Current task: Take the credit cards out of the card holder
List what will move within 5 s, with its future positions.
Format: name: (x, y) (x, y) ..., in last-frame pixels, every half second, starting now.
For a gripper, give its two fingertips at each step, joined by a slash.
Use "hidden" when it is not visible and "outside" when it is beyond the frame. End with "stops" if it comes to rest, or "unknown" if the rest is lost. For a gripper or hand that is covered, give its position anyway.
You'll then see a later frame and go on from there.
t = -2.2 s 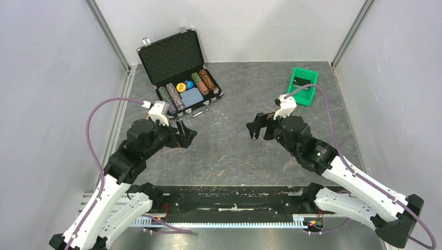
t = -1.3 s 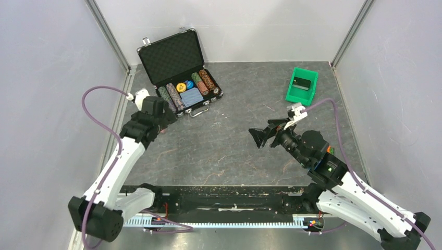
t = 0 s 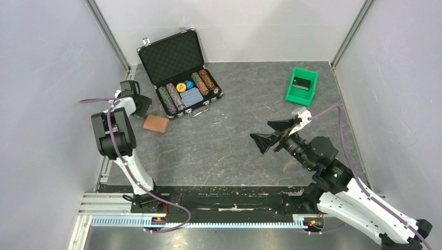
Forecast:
brown leather card holder: (156, 124) (159, 130) (163, 136) (165, 140) (165, 140) (167, 140) (175, 142) (182, 140) (182, 142) (179, 143) (177, 142)
robot's left gripper: (146, 115)/(150, 105) (149, 119)/(154, 111) (155, 137)/(161, 130) (171, 143)/(179, 136) (156, 137)/(159, 133) (153, 139)/(153, 139) (165, 148)/(165, 148) (170, 151)/(176, 145) (176, 143)/(188, 141) (180, 141)/(191, 143) (180, 143)/(190, 146)
robot's right gripper: (250, 133)/(266, 122) (247, 132)/(263, 121) (249, 132)/(266, 122) (253, 132)/(270, 123) (254, 132)/(271, 123) (255, 132)/(272, 123) (254, 132)/(271, 123) (253, 133)/(270, 125) (252, 133)/(269, 125) (257, 131)/(275, 124) (259, 131)/(277, 124)

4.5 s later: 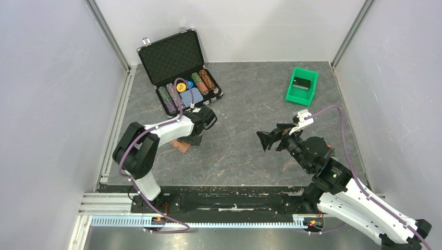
brown leather card holder: (179, 143) (177, 142) (178, 142) (207, 142) (231, 146) (230, 155) (225, 157) stops
robot's left gripper: (181, 141)/(191, 143) (180, 143)/(189, 146) (183, 145)/(183, 145) (206, 143)/(206, 143) (229, 154)/(229, 154) (219, 161)/(221, 160) (205, 155)/(215, 154) (205, 157)/(215, 157) (215, 166)/(221, 166) (217, 164)/(224, 163) (209, 156)/(216, 154)
robot's right gripper: (257, 131)/(276, 124) (259, 131)/(277, 124) (260, 131)/(279, 124) (261, 130)/(279, 125) (261, 131)/(279, 126) (258, 135)/(276, 130) (246, 145)/(261, 143) (239, 162)/(249, 163) (237, 159)/(246, 161) (230, 152)/(238, 152) (228, 151)/(235, 151)

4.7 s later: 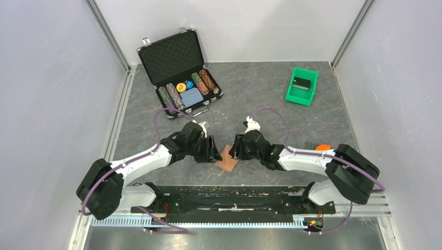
robot's left gripper: (213, 160)/(221, 159) (208, 156)/(216, 154) (205, 160)/(212, 158) (204, 160)/(212, 158) (208, 161)/(215, 159) (208, 162)/(218, 160) (211, 158)/(222, 156) (212, 158)/(223, 156) (205, 153)/(218, 151) (199, 151)/(212, 148) (201, 149)/(214, 146)
robot's right gripper: (230, 152)/(237, 151) (227, 152)/(234, 152) (229, 156)/(236, 155) (232, 154)/(232, 154) (227, 157)/(227, 157) (227, 151)/(227, 151) (227, 147)/(227, 147) stops

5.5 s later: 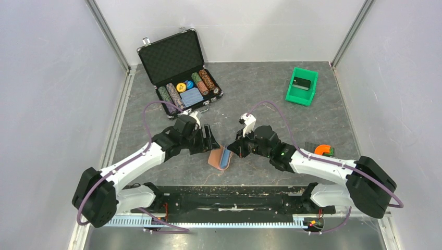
brown leather card holder: (220, 158) (220, 158) (224, 159) (225, 159) (230, 158) stops
robot's left gripper: (207, 150)/(219, 147) (206, 154)/(217, 152) (203, 156)/(214, 153) (206, 156)/(216, 153) (214, 156)/(220, 154) (221, 156)/(227, 154) (226, 156)/(232, 154) (222, 155)/(228, 153) (216, 154)/(222, 152) (215, 158)/(220, 157) (215, 160)/(219, 159)
robot's right gripper: (228, 146)/(228, 146) (230, 144)/(230, 144) (228, 143)/(228, 143) (241, 145)/(241, 145) (248, 147)/(248, 147) (250, 148)/(251, 148) (243, 140)/(245, 139) (232, 151)/(233, 150) (238, 156)/(239, 155) stops

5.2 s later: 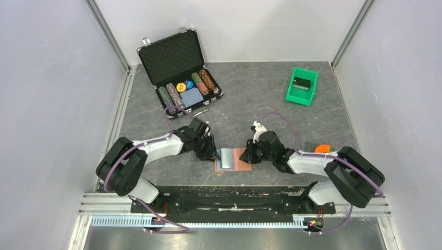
robot's left gripper: (215, 160)/(219, 159) (219, 158)/(223, 157) (220, 159)/(225, 158) (223, 157)/(228, 156) (230, 156)/(234, 155) (242, 154)/(247, 153) (247, 149)/(253, 147) (233, 134)/(239, 132) (210, 148)/(215, 147) (217, 151)/(221, 150) (218, 154)/(221, 154)
robot's right gripper: (240, 157)/(242, 157) (240, 157)/(242, 156) (240, 156)/(241, 156) (240, 156)/(241, 156) (241, 154)/(243, 153) (249, 146)/(252, 145) (244, 147)/(247, 145) (238, 161)/(240, 160) (230, 158)/(232, 157) (234, 154)/(236, 153) (244, 158)/(246, 158)

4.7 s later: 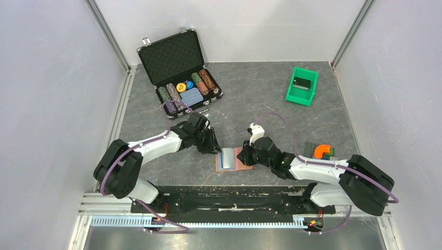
robot's left gripper: (217, 152)/(221, 151) (218, 155)/(221, 154) (220, 156)/(222, 155) (225, 155)/(227, 154) (227, 156)/(229, 155) (227, 156)/(230, 156) (226, 157)/(229, 156) (225, 155)/(229, 155) (228, 158)/(229, 158) (226, 161)/(228, 161) (227, 162)/(228, 161)

